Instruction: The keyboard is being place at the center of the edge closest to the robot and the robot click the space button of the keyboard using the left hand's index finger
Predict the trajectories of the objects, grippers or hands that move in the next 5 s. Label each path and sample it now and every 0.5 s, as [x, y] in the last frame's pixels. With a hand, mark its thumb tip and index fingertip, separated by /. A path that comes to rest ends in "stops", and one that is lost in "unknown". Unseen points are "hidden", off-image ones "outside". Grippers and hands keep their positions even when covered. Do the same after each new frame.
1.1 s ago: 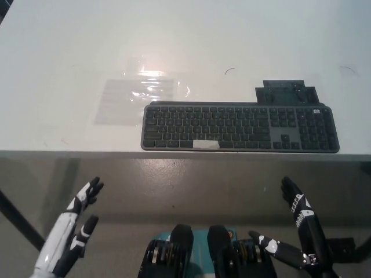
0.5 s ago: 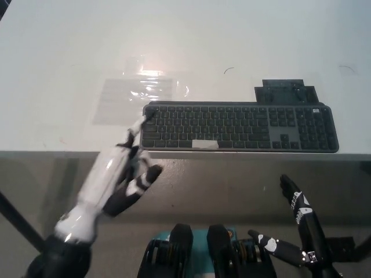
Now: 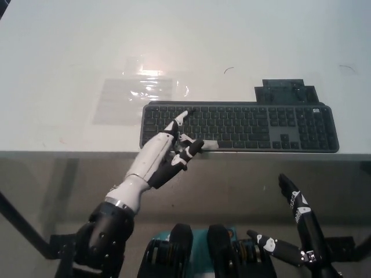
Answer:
left robot hand: [202, 142]/[194, 109] [202, 148]/[195, 131] [212, 155]/[206, 138] [214, 153]/[206, 136] [212, 145]/[203, 132] [216, 153]/[207, 140] [219, 167]/[210, 148] [220, 172]/[213, 149] [220, 205]/[222, 162] [183, 253]/[195, 193] [149, 274]/[160, 224]
right robot hand: [248, 232]/[282, 175] [247, 229]/[281, 171] [246, 227]/[280, 169] [246, 226]/[279, 167] [246, 224]/[278, 165] [247, 220]/[279, 161] [246, 215]/[278, 155] [245, 215]/[276, 155] [245, 220]/[276, 160] [245, 227]/[275, 167] [243, 234]/[272, 174]

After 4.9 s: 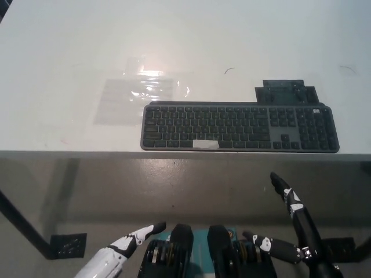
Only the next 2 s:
left robot hand: [152, 277]/[165, 225] [139, 260]/[143, 221] [132, 262]/[138, 223] [131, 269]/[138, 230] [131, 270]/[137, 231]
right robot hand: [243, 233]/[272, 174] [243, 236]/[272, 176] [245, 243]/[272, 181] [245, 249]/[274, 187] [246, 253]/[273, 191]

